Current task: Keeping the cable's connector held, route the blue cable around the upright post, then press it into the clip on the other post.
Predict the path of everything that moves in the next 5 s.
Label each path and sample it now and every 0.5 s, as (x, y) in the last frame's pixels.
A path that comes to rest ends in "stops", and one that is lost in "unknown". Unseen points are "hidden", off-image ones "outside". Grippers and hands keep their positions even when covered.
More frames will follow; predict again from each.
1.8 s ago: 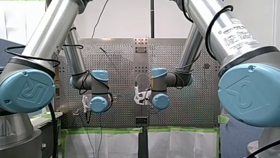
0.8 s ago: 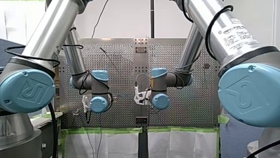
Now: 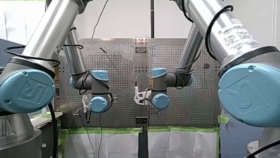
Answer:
thin blue cable with connector: (101, 119) (101, 119) (101, 119) (101, 119) (101, 119) (100, 121) (98, 123) (98, 122) (99, 117) (98, 110) (96, 101)
robot's left gripper: (110, 96) (110, 96) (110, 96) (110, 96) (110, 96) (109, 98) (105, 104) (106, 103) (109, 92) (105, 84) (100, 67)
robot's right gripper: (150, 93) (150, 93) (150, 93) (150, 93) (150, 93) (150, 93) (150, 105) (151, 105) (146, 88) (145, 71) (143, 55)

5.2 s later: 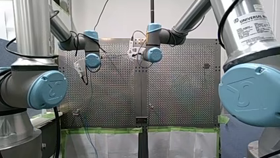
thin blue cable with connector: (95, 98) (92, 91) (89, 86) (87, 86) (86, 87) (85, 89) (86, 91) (87, 94) (89, 97) (93, 99) (98, 101)
robot's left gripper: (97, 60) (95, 41) (94, 37) (95, 36) (91, 32) (90, 39) (93, 46) (93, 51) (95, 58) (96, 61) (99, 65)
robot's right gripper: (141, 54) (139, 44) (138, 33) (137, 36) (136, 40) (137, 43) (138, 45) (138, 49) (137, 59) (136, 71) (138, 84)

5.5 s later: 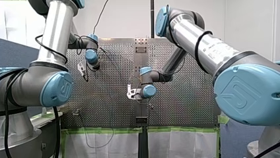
thin blue cable with connector: (103, 102) (105, 103) (107, 102) (108, 100) (108, 99) (108, 98) (109, 97) (109, 96) (109, 94) (109, 92) (109, 91)
robot's right gripper: (139, 96) (139, 102) (141, 117) (145, 132) (153, 142) (158, 142) (163, 142) (164, 132) (166, 128) (164, 111) (165, 101)

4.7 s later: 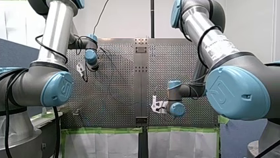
robot's left gripper: (96, 67) (96, 67) (96, 67) (95, 67) (94, 70) (91, 71) (91, 72) (92, 71) (94, 71) stops
robot's right gripper: (164, 106) (166, 105) (166, 112) stops

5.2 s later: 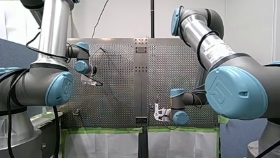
robot's left gripper: (95, 70) (94, 69) (93, 68) (93, 65) (94, 60) (94, 57) (90, 47) (88, 43) (93, 37) (94, 40) (96, 40)

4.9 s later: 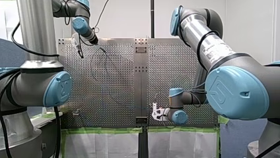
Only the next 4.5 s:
robot's left gripper: (96, 40) (96, 42) (96, 44) (96, 45) (95, 45) (95, 45) (100, 44) (109, 48) (112, 53) (113, 54)

